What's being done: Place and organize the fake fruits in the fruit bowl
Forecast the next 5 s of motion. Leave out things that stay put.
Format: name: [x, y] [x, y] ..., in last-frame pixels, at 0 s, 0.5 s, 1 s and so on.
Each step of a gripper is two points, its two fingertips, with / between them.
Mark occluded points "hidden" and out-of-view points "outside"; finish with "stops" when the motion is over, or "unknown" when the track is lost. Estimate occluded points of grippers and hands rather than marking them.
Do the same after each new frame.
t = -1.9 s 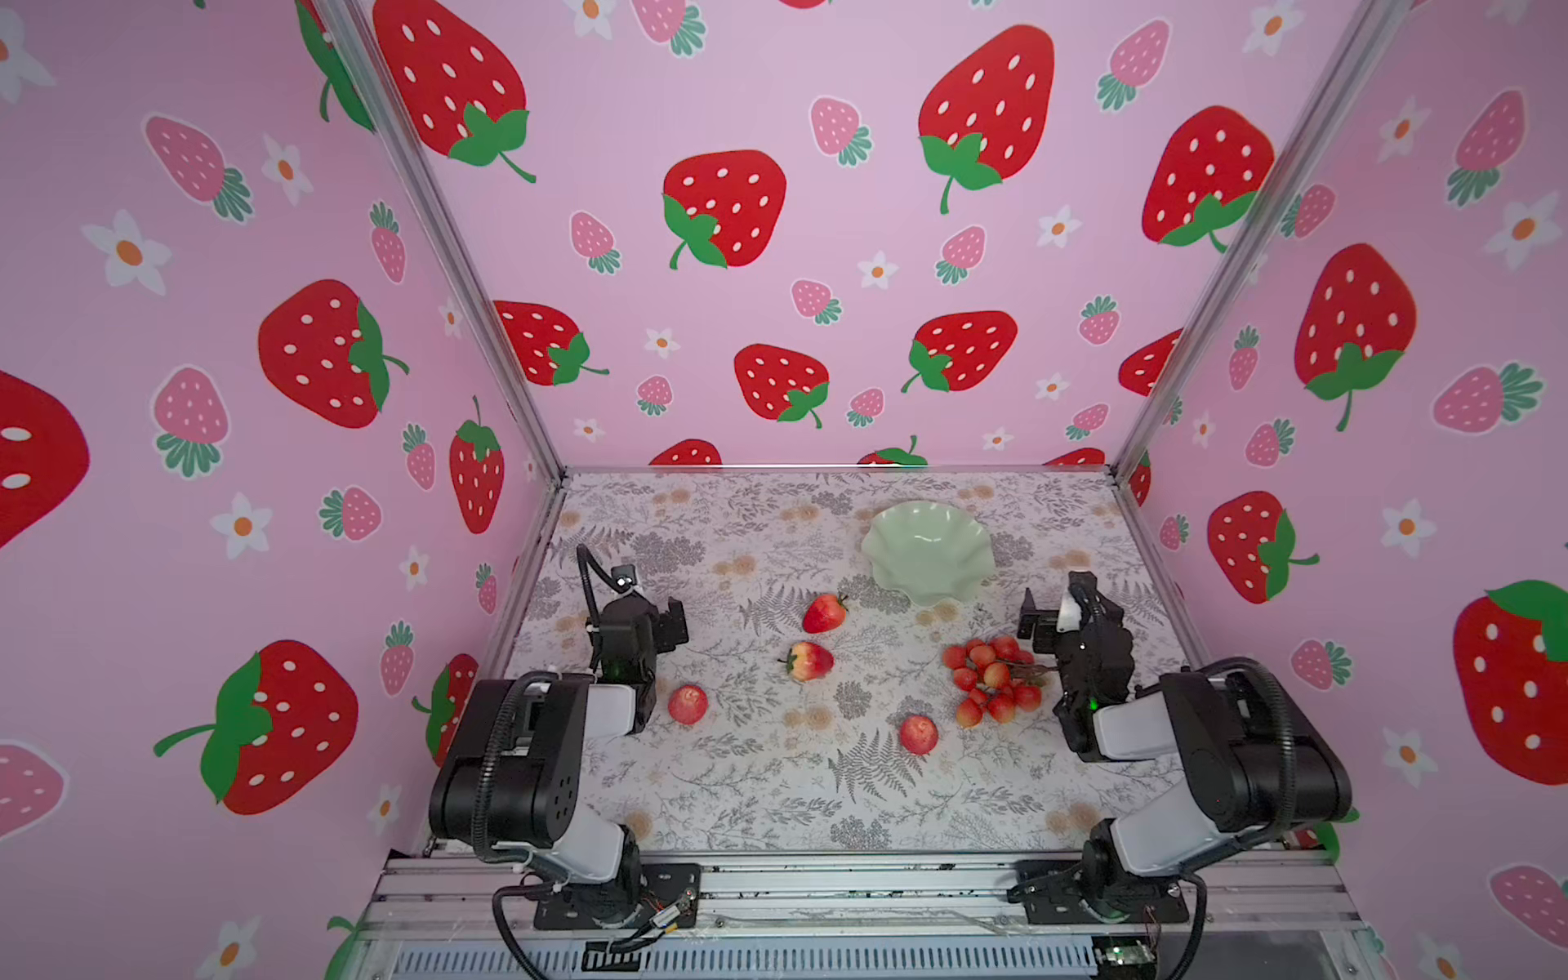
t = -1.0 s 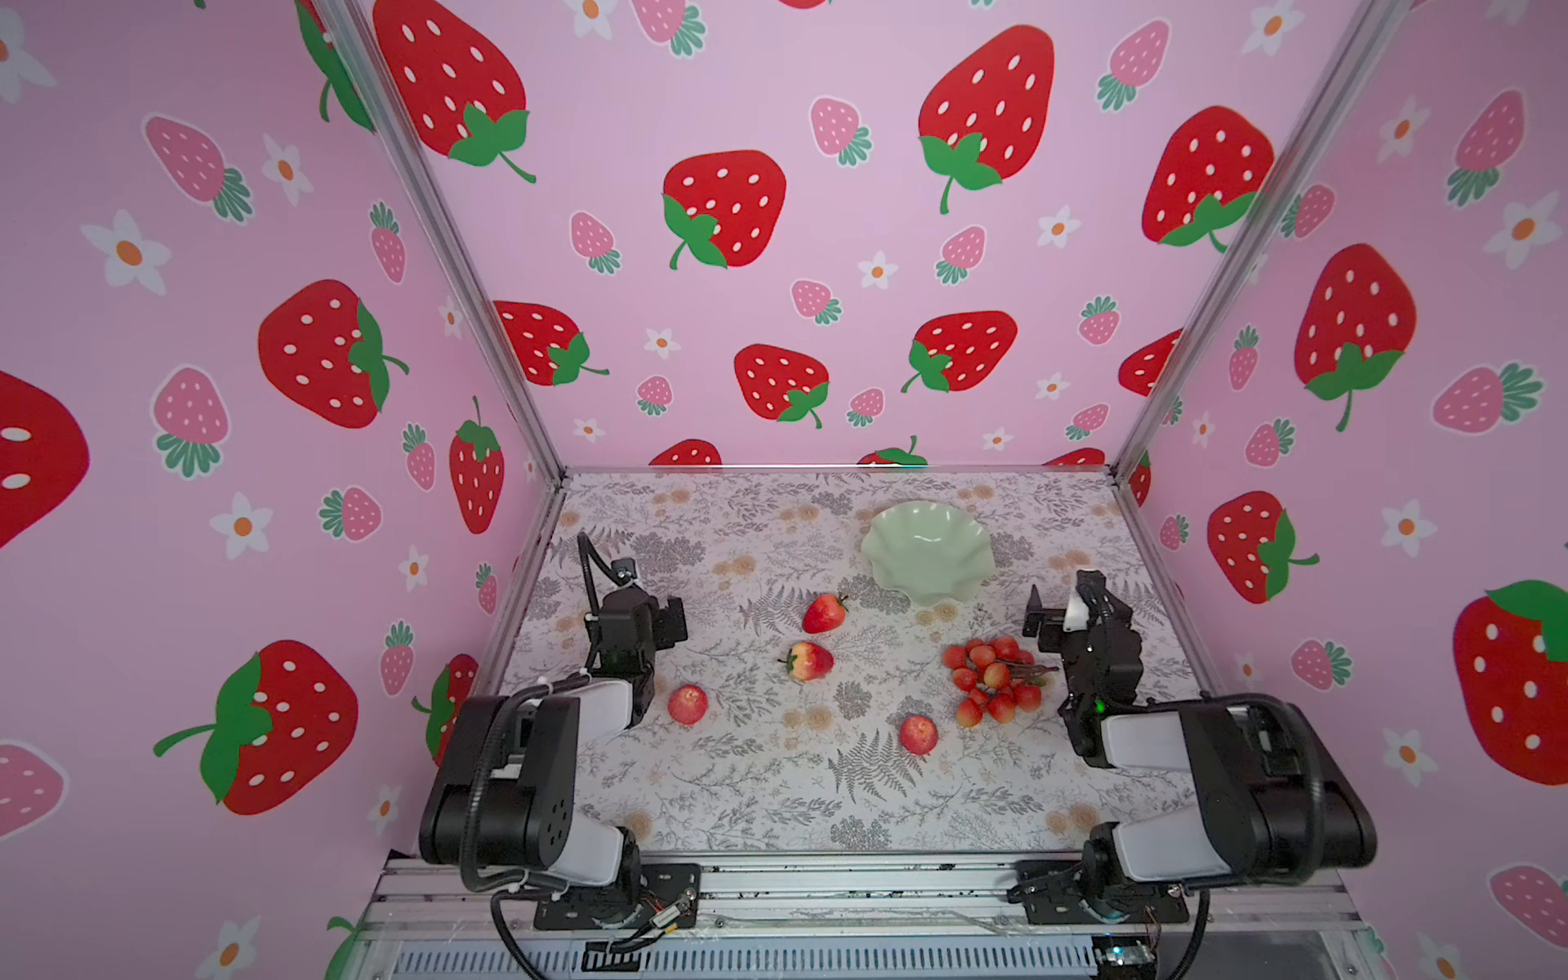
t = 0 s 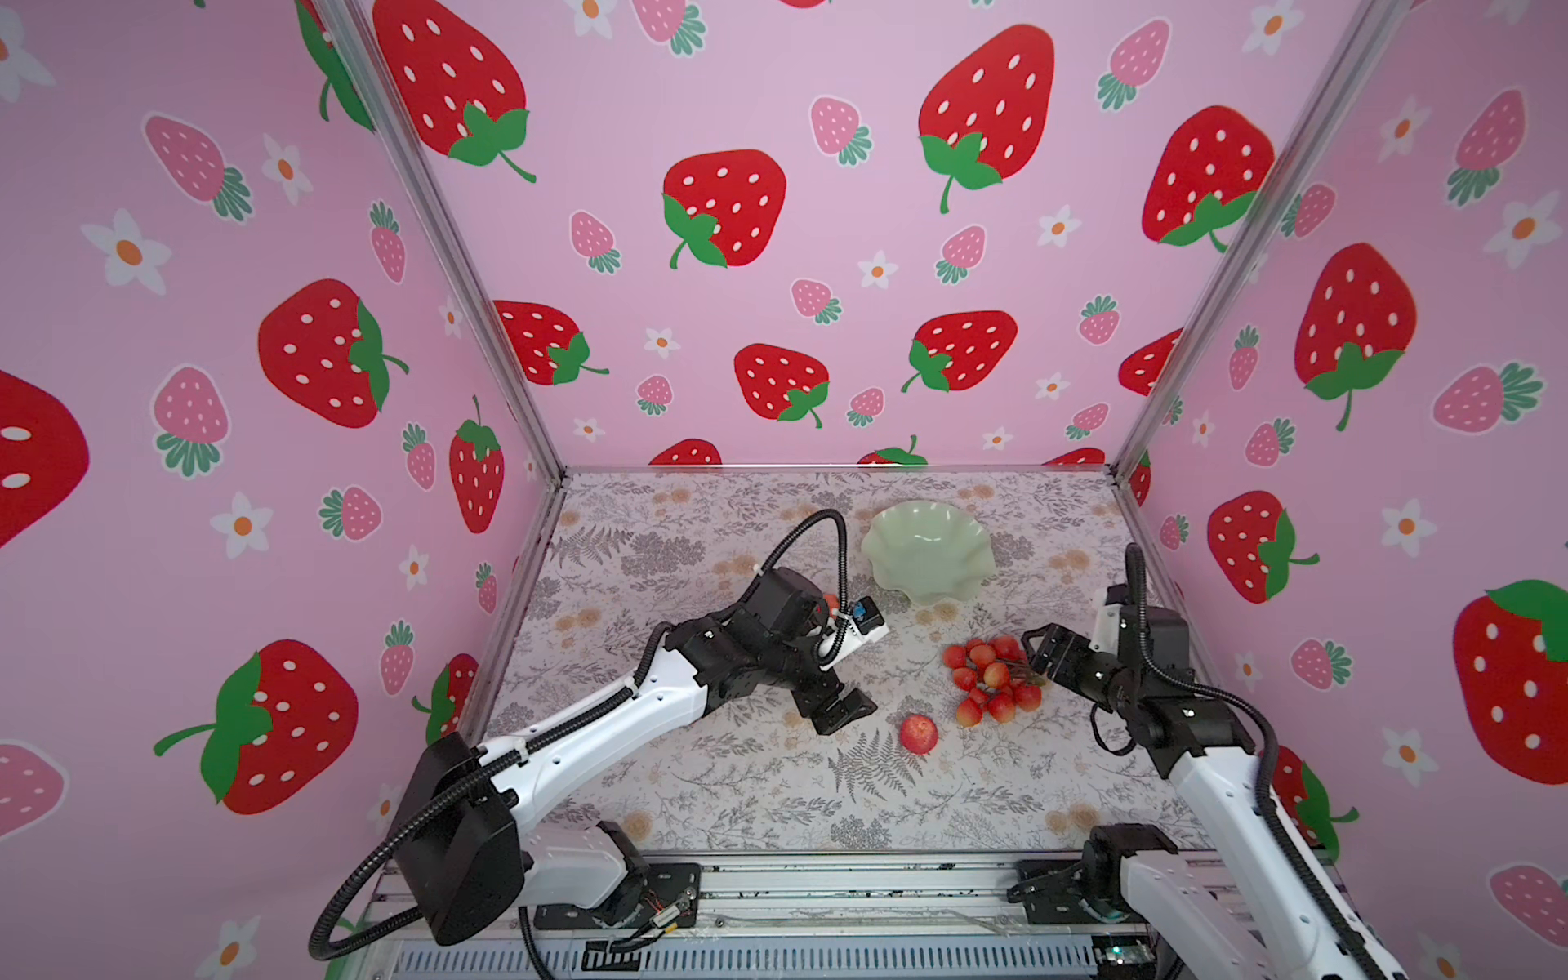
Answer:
bunch of red lychees: [992, 679] [992, 679] [992, 679] [990, 684] [987, 593] [941, 535] [922, 536] [924, 555] stops
robot's left gripper: [844, 652]/[873, 710] [843, 652]/[872, 710] [840, 657]/[869, 713] [840, 656]/[869, 713] [830, 639]/[863, 695] [787, 587]/[833, 635] [783, 589]/[829, 636] [782, 597]/[827, 643] [784, 597]/[828, 642] [804, 594]/[841, 636] [809, 597]/[842, 636]
robot's right gripper: [1025, 632]/[1064, 656] [1024, 654]/[1045, 666] [1025, 658]/[1036, 665] [1028, 659]/[1030, 660] [1026, 567]/[1028, 568] [982, 484]/[983, 485] [952, 509]/[953, 509] [957, 532]/[963, 536] [977, 499]/[1003, 506] [924, 614]/[956, 602] [918, 626]/[949, 614]

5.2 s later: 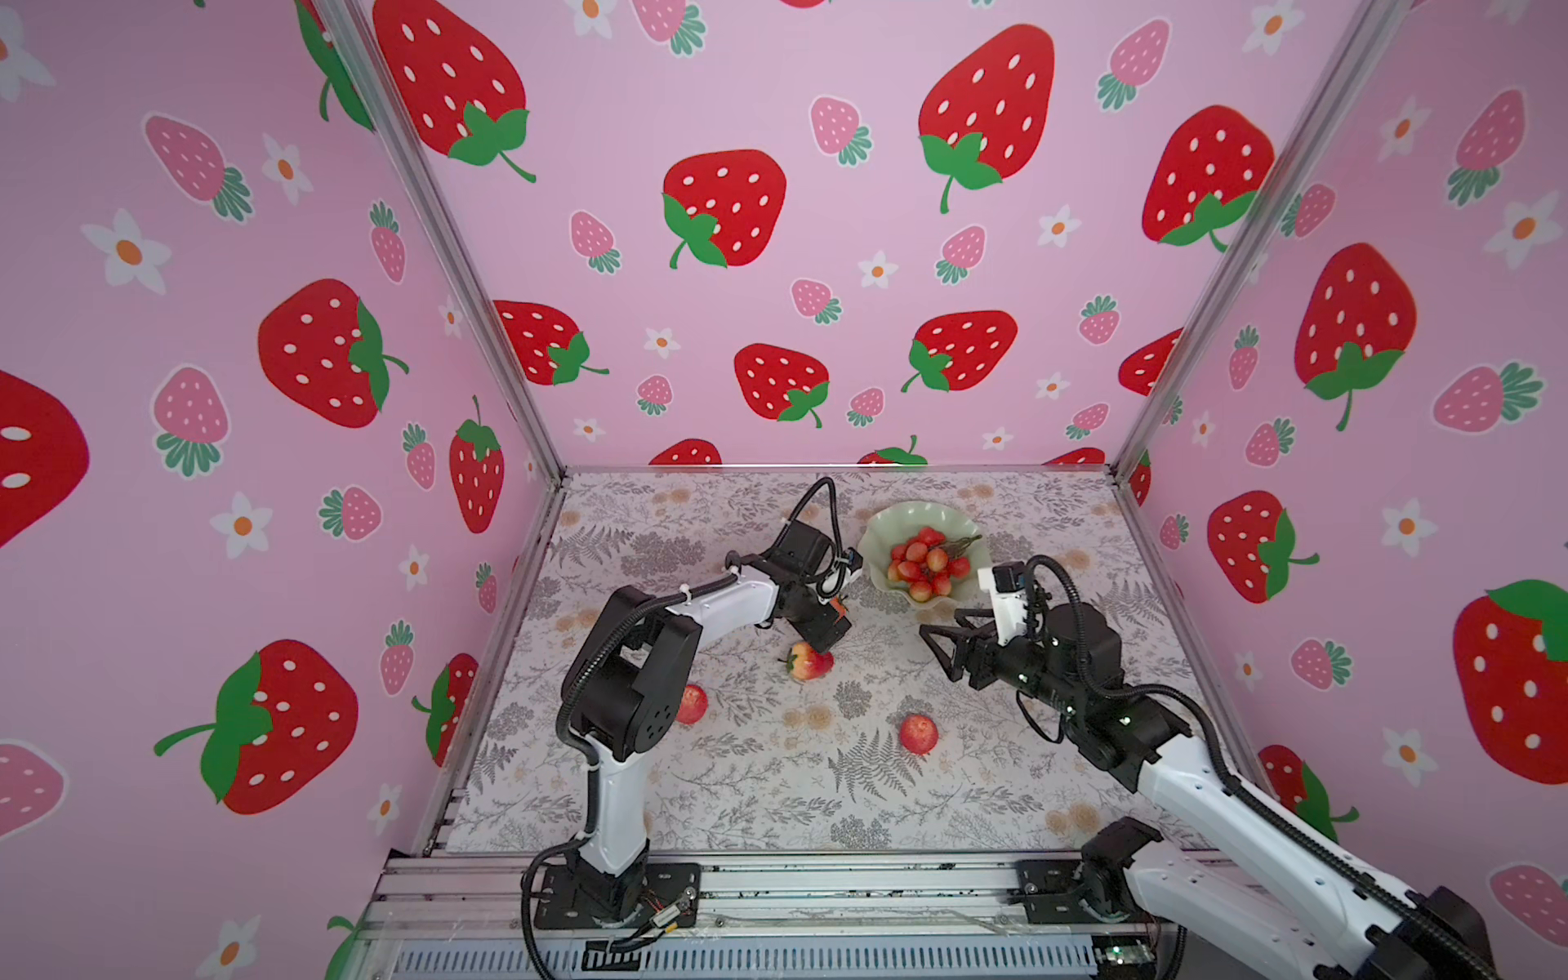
red strawberry: [828, 612] [828, 612] hidden hidden hidden hidden [887, 551] [887, 551] [887, 551] [887, 551] hidden
robot's left gripper: [808, 599]/[842, 637] [815, 604]/[838, 630] [829, 570]/[850, 593] [890, 519]/[913, 539] [879, 537]/[906, 558] [872, 527]/[902, 553] [813, 614]/[829, 655] [805, 647]/[817, 689] [807, 651]/[818, 691] [823, 642]/[835, 674] [910, 554]/[931, 582]
robot's right gripper: [918, 627]/[949, 614] [919, 630]/[949, 618] [945, 620]/[977, 616] [962, 620]/[992, 621] [962, 626]/[993, 628] [959, 628]/[989, 629] [938, 638]/[964, 629] [923, 645]/[947, 635] [923, 644]/[947, 634] [974, 618]/[1001, 620] [984, 623]/[1010, 627]

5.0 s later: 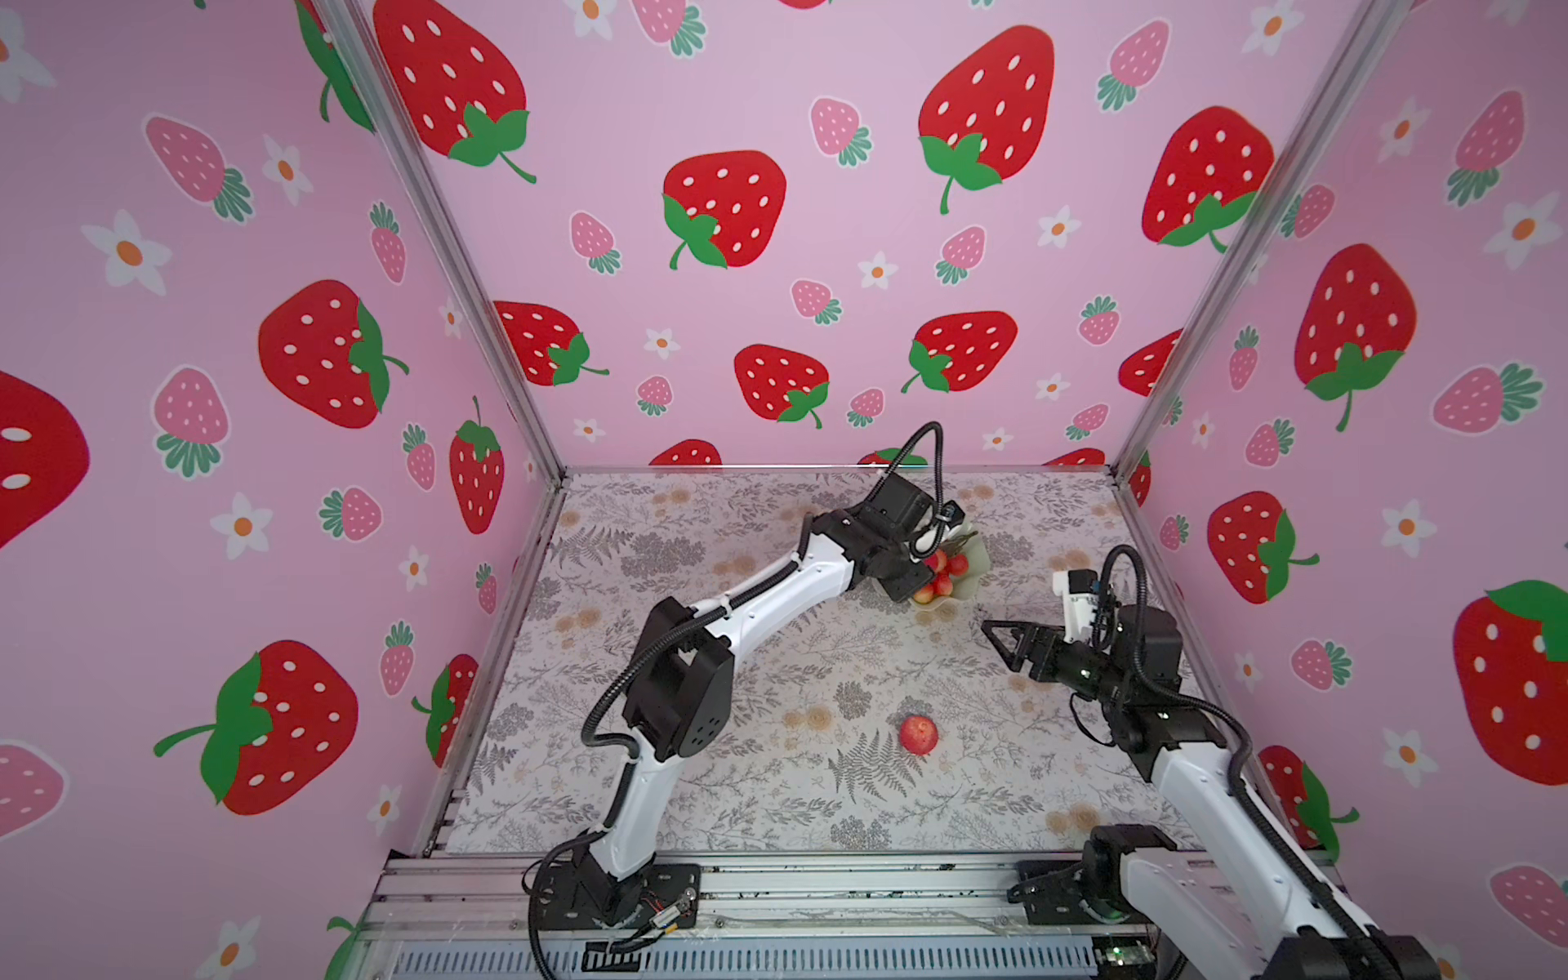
small red apple: [916, 733] [916, 733] [916, 733] [916, 733] [916, 733] [916, 733] [916, 733] hidden hidden [899, 649] hidden
robot's left gripper: [904, 554]/[924, 582] [935, 572]/[958, 599] [938, 556]/[966, 585] [942, 550]/[972, 582] [889, 582]/[925, 617] [893, 729]/[922, 775] [895, 725]/[923, 770] [907, 712]/[935, 750] [908, 713]/[931, 745] [885, 615]/[913, 638] [893, 558]/[921, 577]
robot's right gripper: [984, 623]/[1010, 627] [983, 628]/[1008, 631] [982, 630]/[1007, 633] [982, 631]/[1006, 634] [981, 642]/[1007, 647] [968, 681]/[992, 685] [970, 679]/[995, 684] [970, 679]/[995, 684] [968, 678]/[993, 683] [960, 638]/[983, 645] [957, 605]/[979, 608]

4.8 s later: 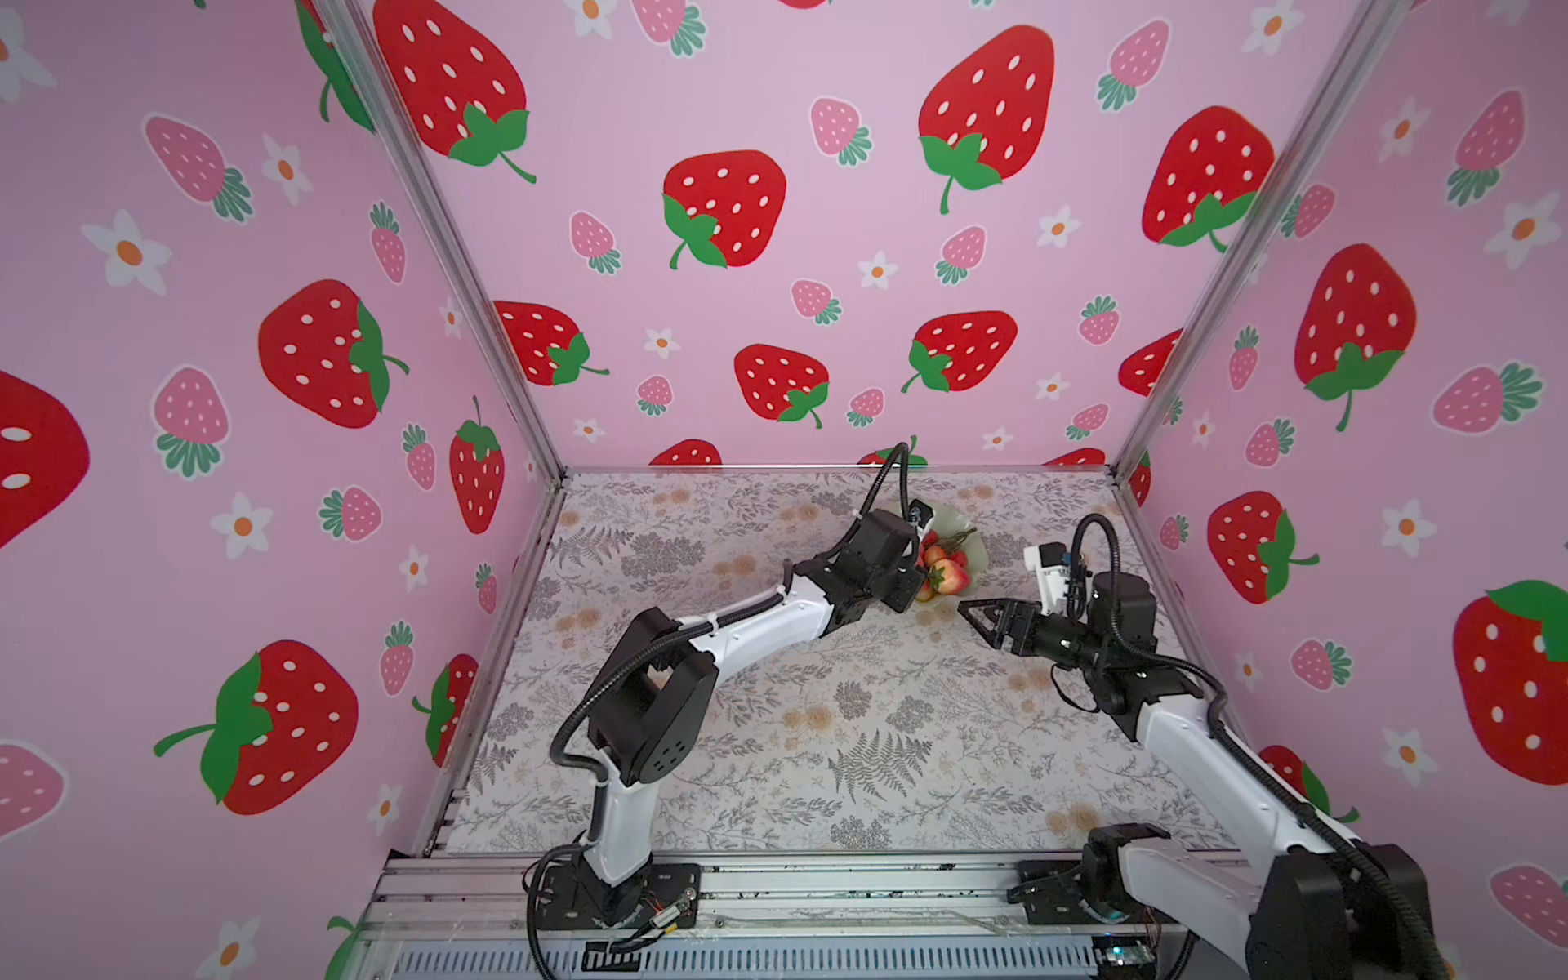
robot's left gripper: [894, 556]/[922, 575] [891, 559]/[918, 576] [880, 553]/[914, 574] [811, 554]/[854, 570] [672, 671]/[721, 670] [659, 702]/[708, 697] [668, 706]/[712, 699] [673, 706]/[703, 700] [750, 608]/[780, 605] [882, 531]/[909, 539] [913, 501]/[936, 513]
robot's right gripper: [958, 604]/[981, 607] [957, 607]/[979, 609] [957, 608]/[980, 610] [921, 636]/[943, 629] [827, 679]/[846, 662] [821, 683]/[841, 665] [822, 684]/[843, 665] [823, 685]/[844, 667] [932, 613]/[951, 614] [966, 593]/[987, 597] [966, 597]/[987, 602]

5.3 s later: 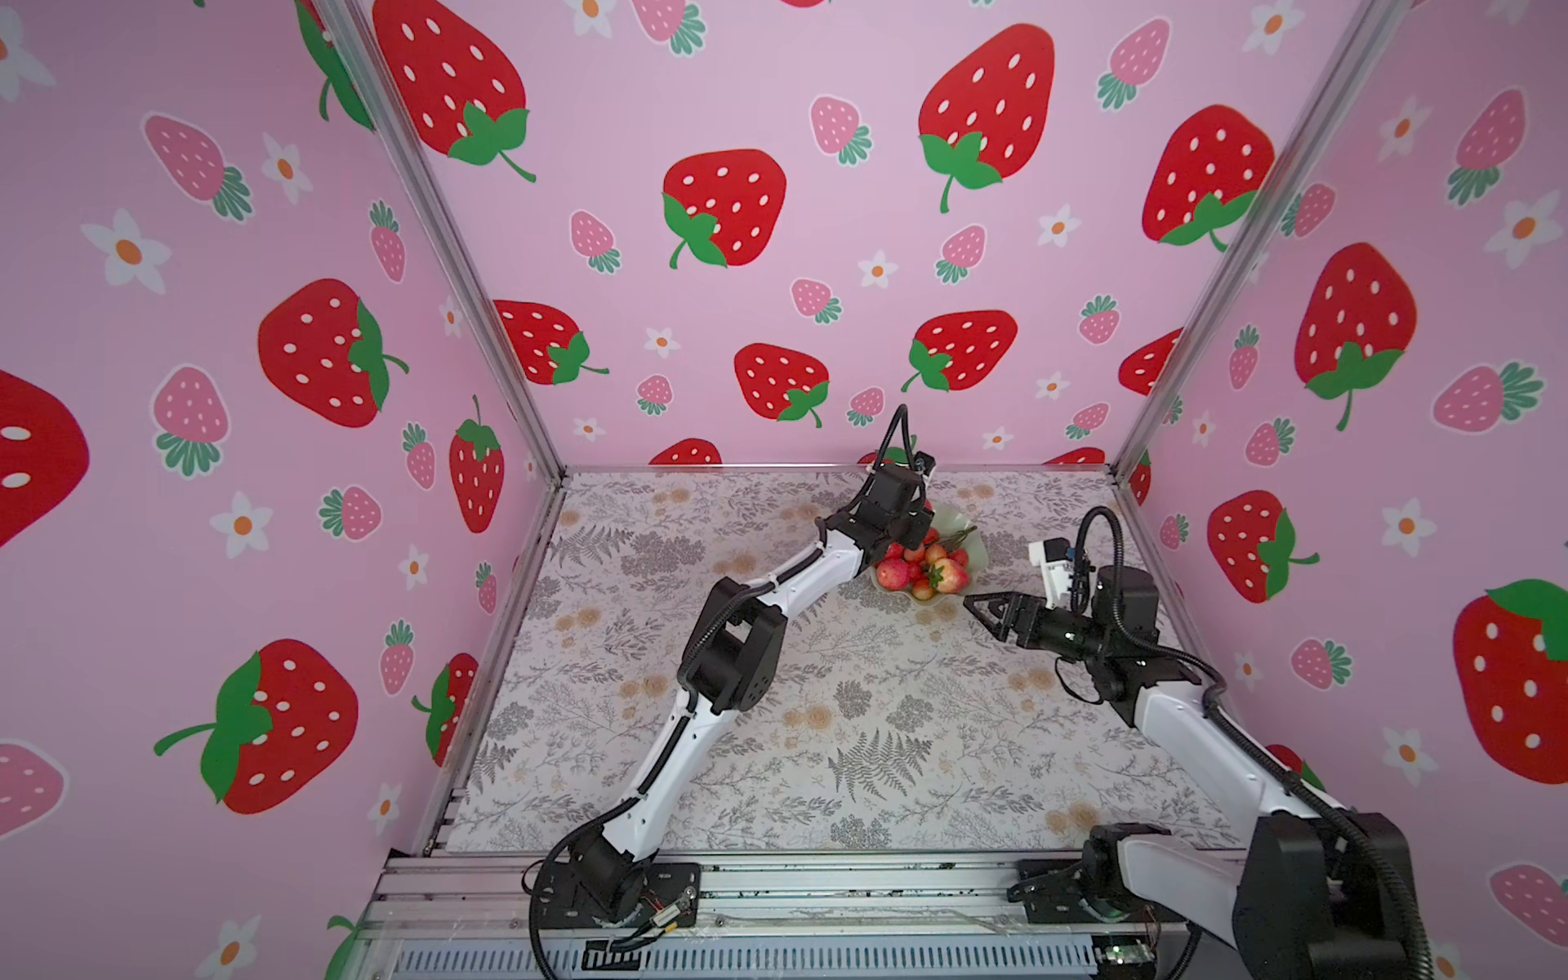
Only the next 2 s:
robot's left gripper: [906, 503]/[929, 515] [901, 498]/[933, 516] [862, 441]/[911, 466] [593, 604]/[660, 591] [602, 626]/[660, 615]
robot's right gripper: [967, 598]/[988, 603] [967, 600]/[988, 605] [1007, 568]/[1034, 577] [1101, 615]/[1144, 638] [1084, 620]/[1131, 633]

